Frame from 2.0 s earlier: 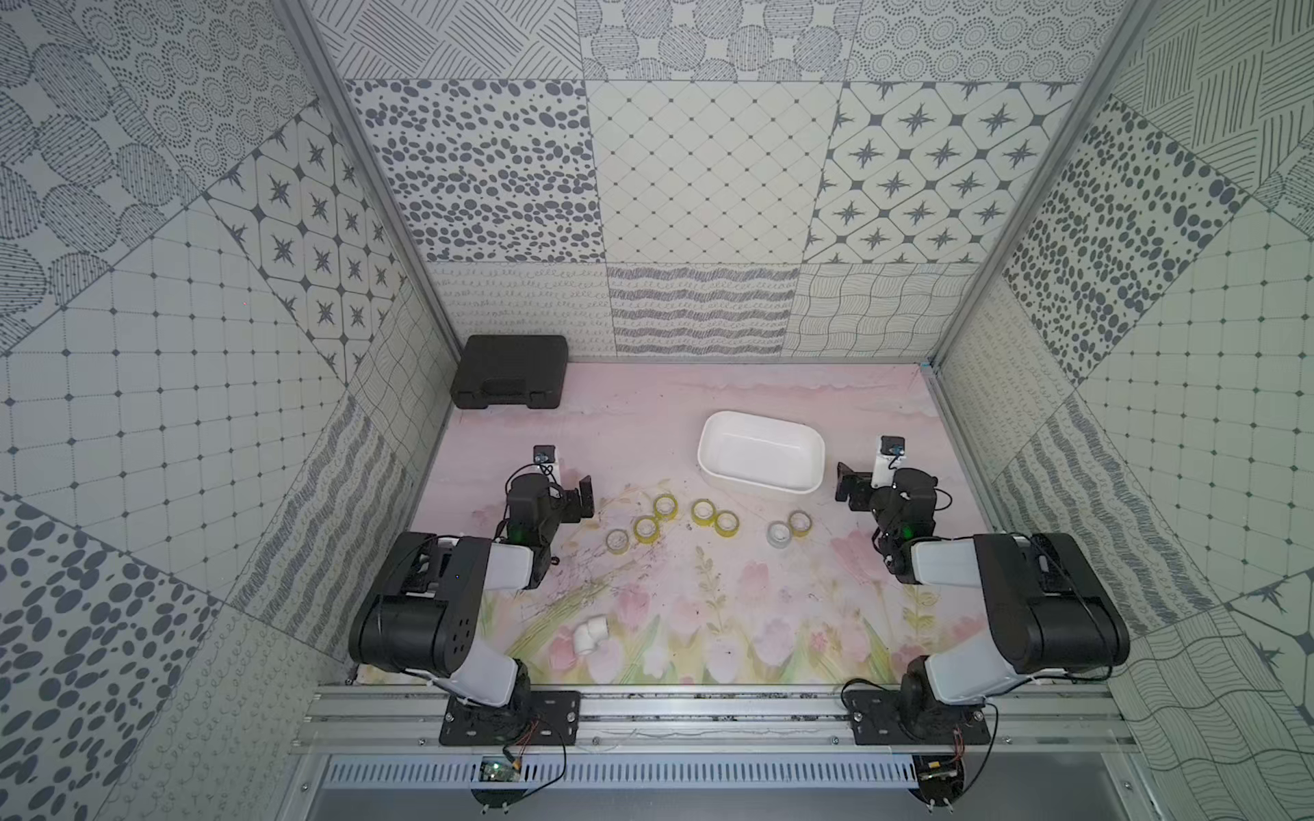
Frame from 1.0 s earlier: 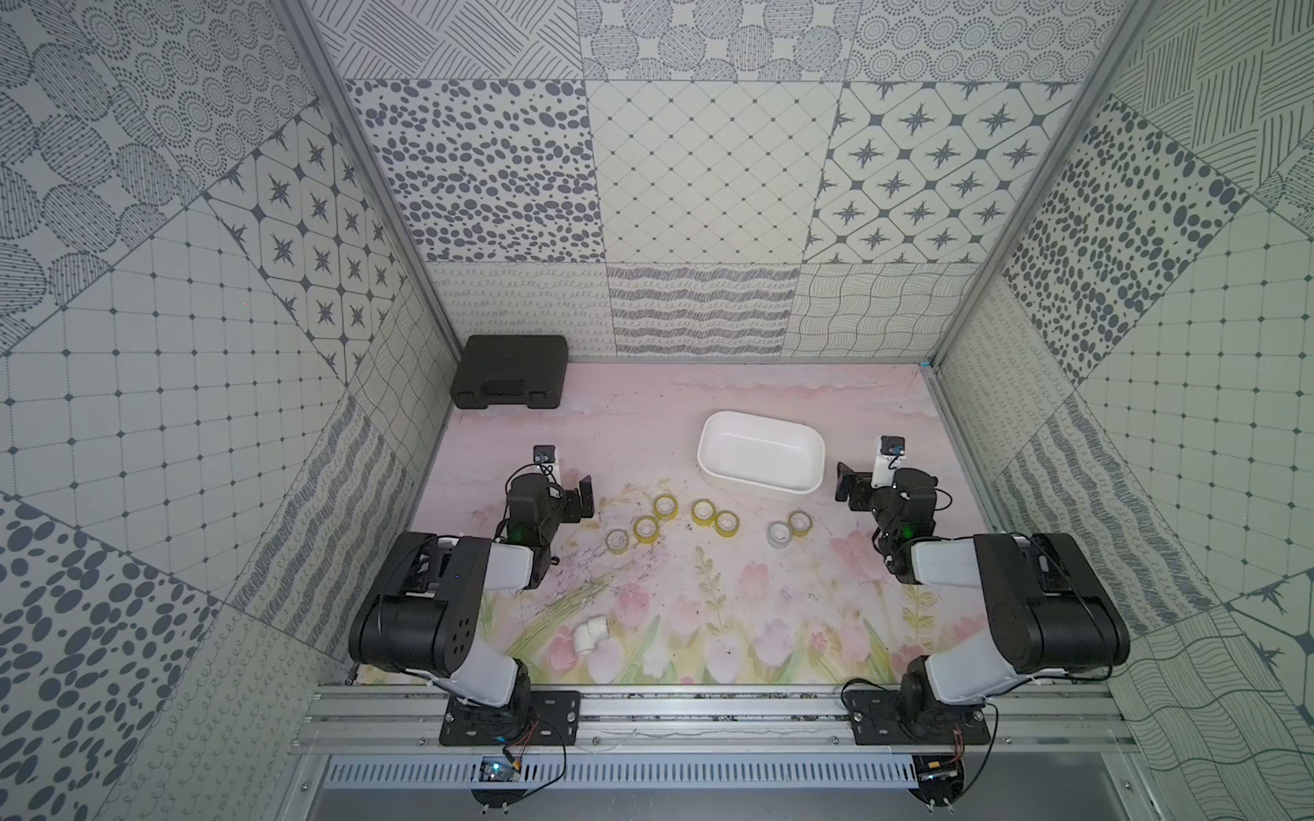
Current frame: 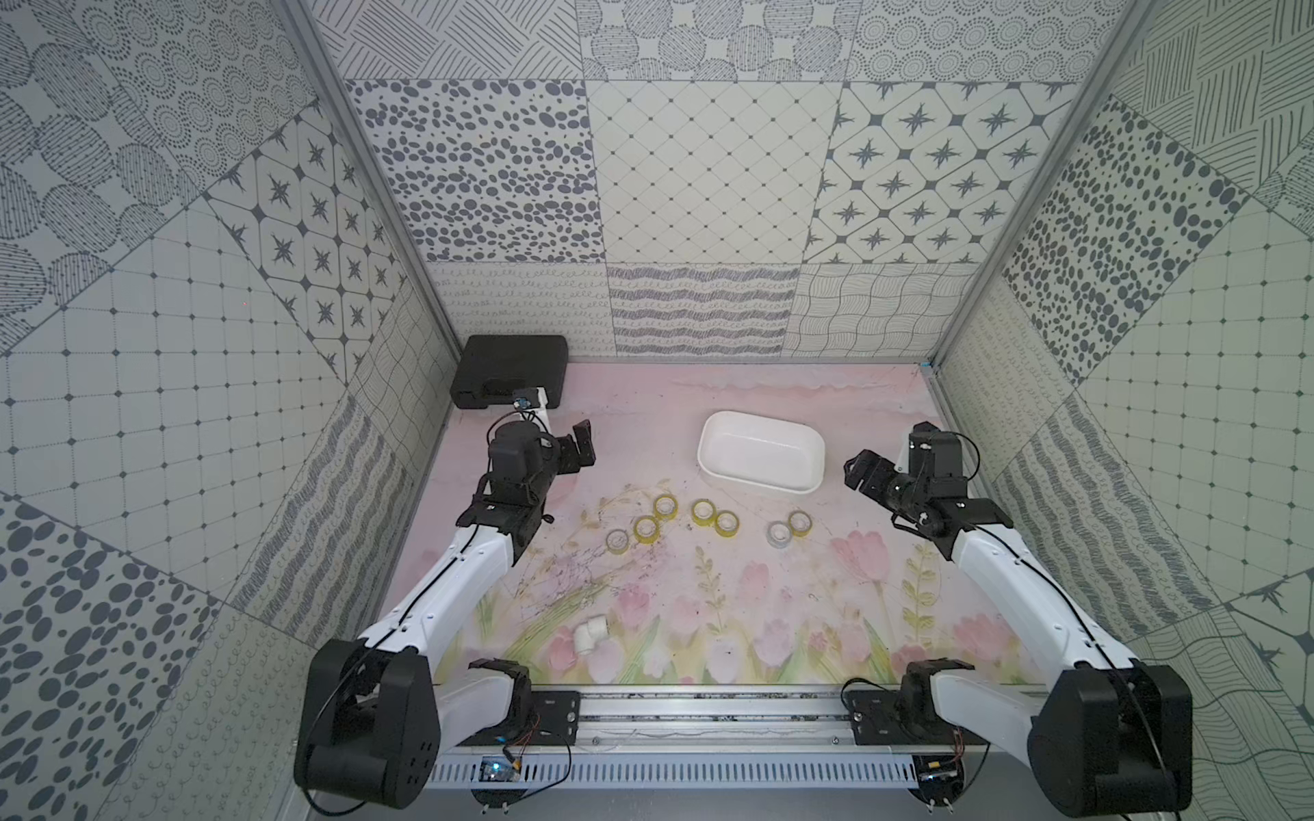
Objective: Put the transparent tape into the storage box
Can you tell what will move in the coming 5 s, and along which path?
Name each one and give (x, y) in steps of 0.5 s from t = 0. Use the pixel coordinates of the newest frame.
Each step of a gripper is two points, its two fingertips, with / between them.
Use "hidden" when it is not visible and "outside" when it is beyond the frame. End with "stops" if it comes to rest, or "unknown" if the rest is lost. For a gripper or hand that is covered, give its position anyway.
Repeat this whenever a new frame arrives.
yellowish transparent tape roll: (799, 521) (799, 521) (799, 521) (799, 521) hidden hidden hidden (784, 449) stops
robot's left gripper: (536, 430)/(587, 424) (563, 442)/(615, 433) (571, 452)/(620, 441) (570, 455)/(620, 443) (567, 456)/(617, 444) (566, 449)/(616, 437) (575, 453)/(625, 443) (579, 459)/(628, 449) (585, 460)/(635, 452) (591, 475)/(640, 468) (610, 511)/(652, 506)
robot's right gripper: (848, 464)/(887, 488) (815, 522)/(852, 535) (798, 516)/(827, 523) (800, 521)/(822, 525) (809, 531)/(816, 533) (825, 495)/(832, 496) (793, 450)/(800, 451) (787, 449)/(793, 450) (792, 451)/(804, 453) (784, 428)/(806, 432) (757, 440)/(779, 442)

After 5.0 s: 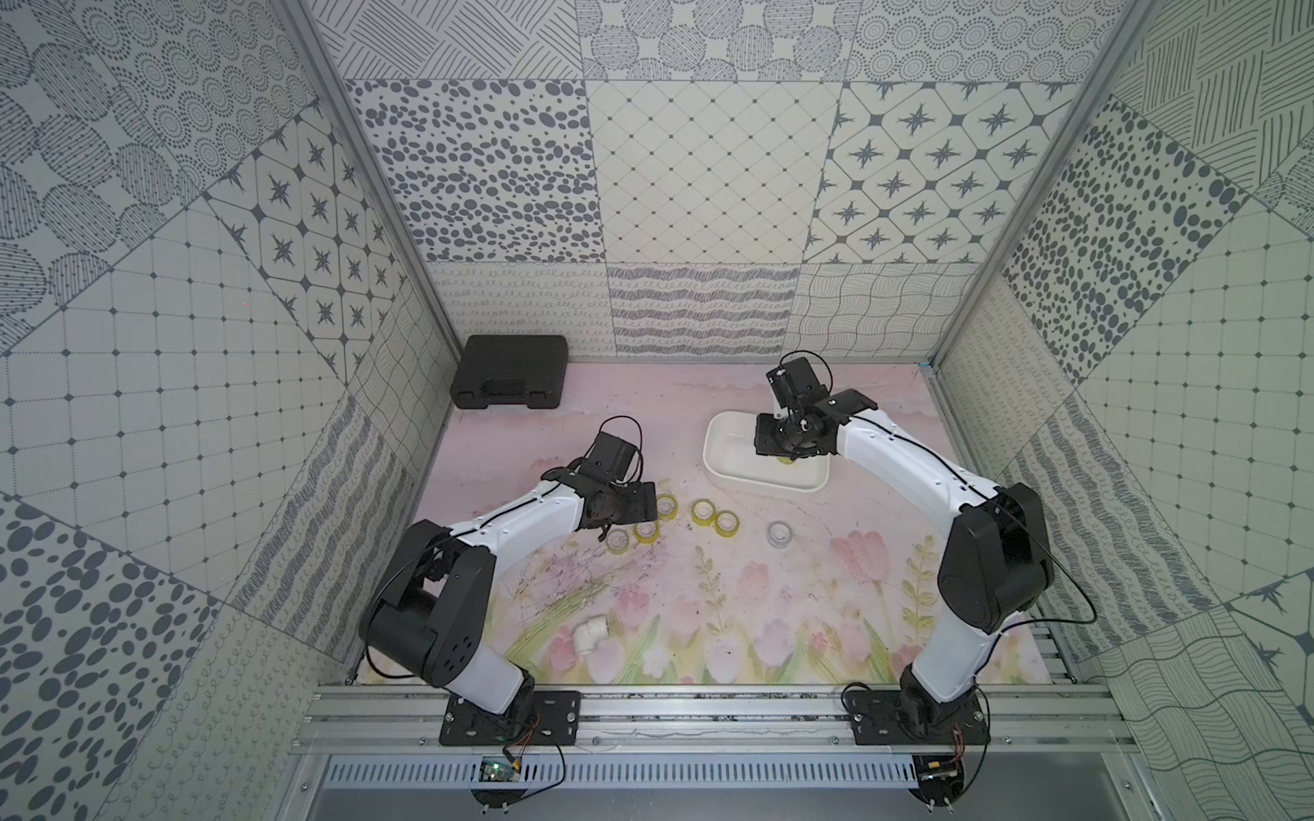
yellowish transparent tape roll: (665, 505) (665, 505) (665, 505) (665, 504) (665, 486) (704, 438) (750, 442) (764, 449) stops
robot's left gripper: (613, 511)/(654, 506) (632, 506)/(666, 503) (646, 506)/(667, 505) (652, 508)/(658, 508) (651, 484)/(653, 484) (687, 433)/(690, 433) (742, 440)/(744, 441) (756, 452)/(758, 452) (760, 448)/(762, 449) (749, 444)/(771, 448) (717, 427)/(750, 431)
robot's right gripper: (757, 441)/(779, 443) (761, 435)/(783, 438) (763, 437)/(785, 440) (765, 440)/(786, 443) (768, 438)/(789, 441) (790, 418)/(810, 424) (791, 417)/(811, 422) (789, 429)/(809, 434) (786, 429)/(807, 434) (786, 442)/(808, 447) (791, 509)/(813, 513)

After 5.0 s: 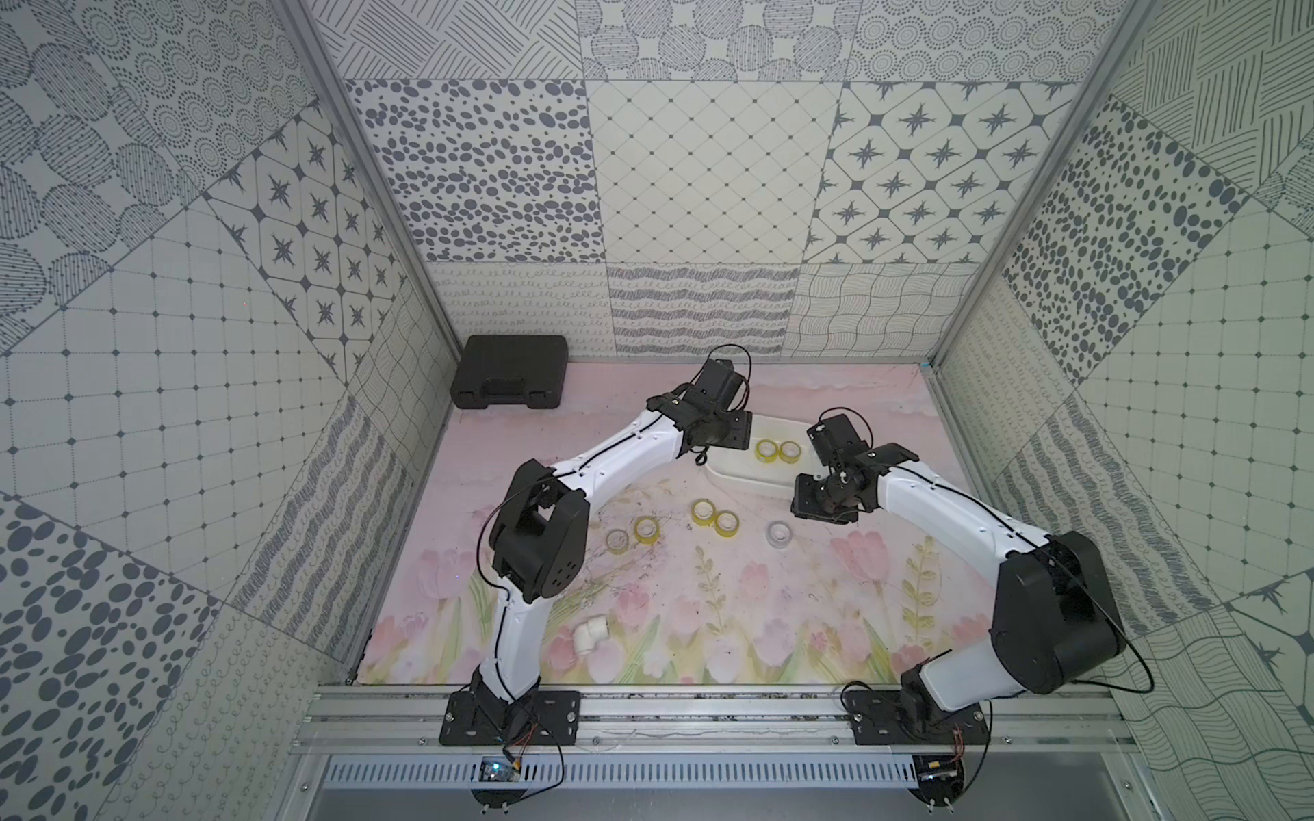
clear tape roll: (778, 534) (778, 534) (778, 534) (782, 538) (779, 533) (752, 466) (742, 439) stops
robot's left gripper: (717, 427)/(750, 431) (671, 450)/(717, 456) (660, 462)/(706, 467) (657, 467)/(704, 471) (654, 466)/(701, 471) (645, 468)/(696, 473) (643, 473)/(693, 477) (646, 473)/(696, 478) (647, 473)/(697, 478) (648, 485)/(697, 491) (662, 503)/(701, 511)
robot's right gripper: (791, 509)/(813, 513) (774, 520)/(795, 523) (776, 527)/(796, 530) (783, 542)/(801, 545) (786, 542)/(794, 544) (764, 465)/(772, 466) (741, 441)/(748, 441) (745, 446)/(751, 446) (745, 444)/(754, 443) (739, 429)/(752, 428) (753, 425)/(768, 426)

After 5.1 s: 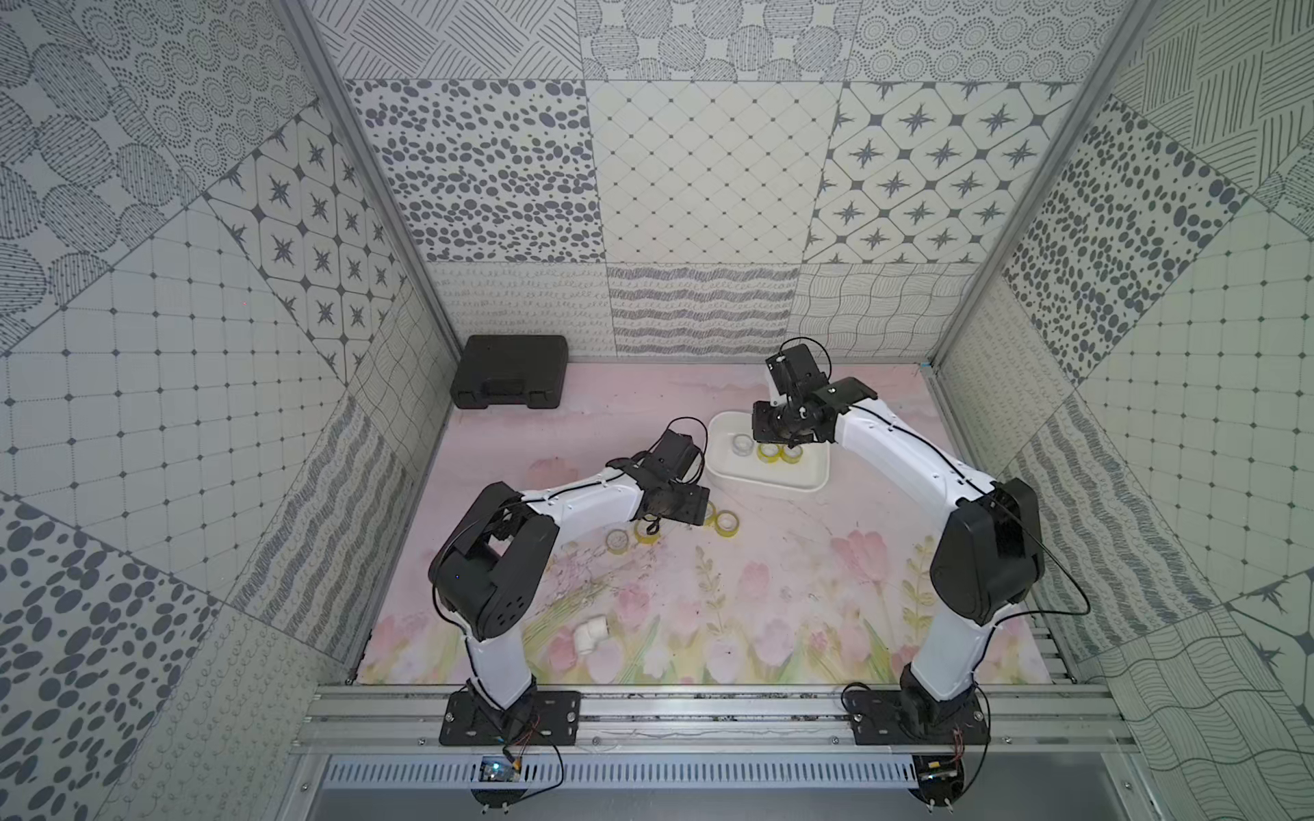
yellowish transparent tape roll: (702, 511) (702, 511) (700, 509) (706, 472) (740, 457) (779, 463) (791, 475) (794, 483) stops
robot's left gripper: (667, 500)/(704, 508) (679, 504)/(702, 510) (690, 505)/(692, 506) (684, 479)/(687, 480) (735, 438)/(739, 439) (775, 459)/(778, 460) (789, 479)/(792, 480) (784, 480)/(798, 486) (781, 457)/(800, 464) (716, 476)/(743, 484) (695, 516)/(722, 522)
robot's right gripper: (755, 429)/(769, 430) (761, 425)/(775, 426) (765, 429)/(780, 430) (768, 426)/(783, 428) (784, 390)/(800, 394) (819, 424)/(835, 430) (815, 445)/(831, 450) (816, 445)/(831, 450) (812, 438)/(827, 443) (798, 440)/(813, 444) (786, 444)/(802, 448)

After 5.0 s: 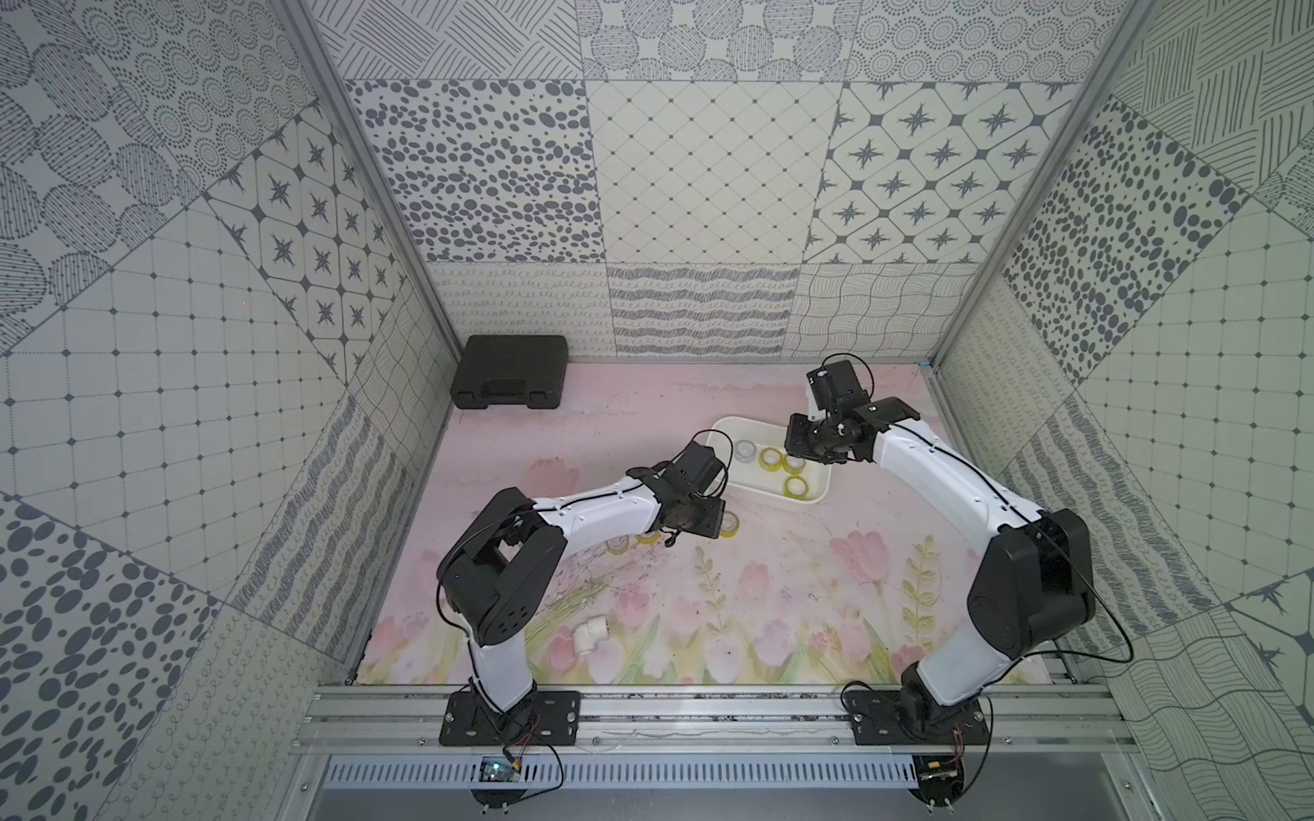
yellowish transparent tape roll: (727, 523) (726, 524) (723, 527) (727, 502) (751, 467) (765, 475) (769, 482) (767, 488) stops
robot's left gripper: (695, 515)/(721, 522) (706, 513)/(731, 519) (714, 520)/(721, 522) (711, 495)/(717, 497) (738, 456)/(744, 457) (750, 476)/(755, 478) (759, 478)/(765, 479) (760, 483)/(770, 487) (746, 477)/(764, 484) (685, 444)/(711, 448) (599, 486)/(634, 483)
robot's right gripper: (786, 444)/(802, 447) (787, 447)/(802, 451) (787, 446)/(803, 450) (788, 443)/(804, 447) (798, 437)/(813, 442) (792, 453)/(806, 458) (788, 454)/(802, 460) (789, 454)/(803, 460) (788, 449)/(801, 455) (704, 432)/(718, 432) (642, 498)/(655, 492)

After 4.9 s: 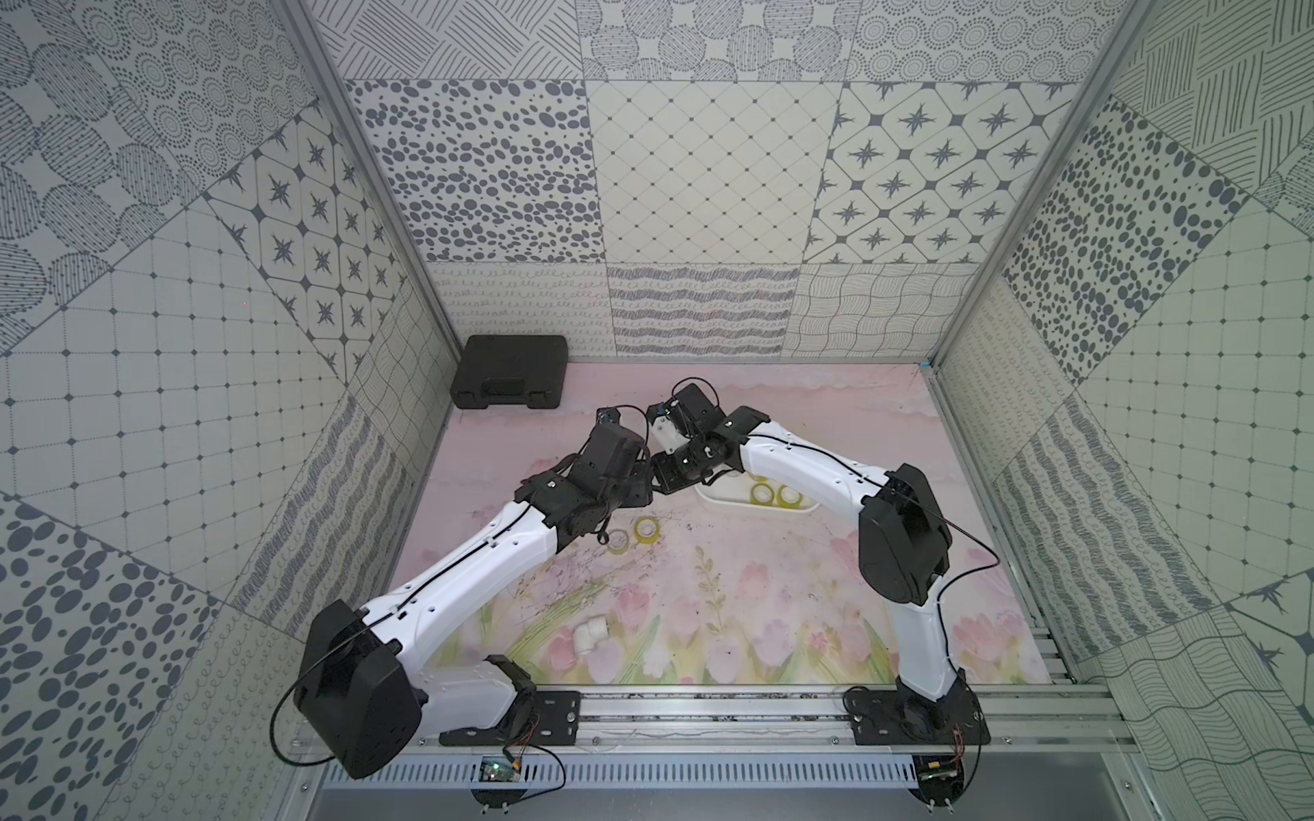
yellowish transparent tape roll: (647, 530) (647, 530) (647, 530) (647, 530) (645, 531) (644, 527) (652, 506) (713, 461) (731, 486) stops
robot's left gripper: (612, 475)/(646, 473) (568, 514)/(605, 505) (566, 524)/(603, 514) (566, 525)/(603, 515) (567, 524)/(604, 514) (568, 524)/(605, 514) (563, 506)/(602, 497) (589, 483)/(628, 477) (621, 463)/(658, 460) stops
robot's right gripper: (648, 486)/(661, 481) (644, 517)/(657, 510) (647, 535)/(660, 527) (646, 535)/(659, 526) (639, 527)/(652, 519) (648, 530)/(652, 528) (652, 496)/(657, 493) (721, 464)/(726, 462) (737, 483)/(743, 481) stops

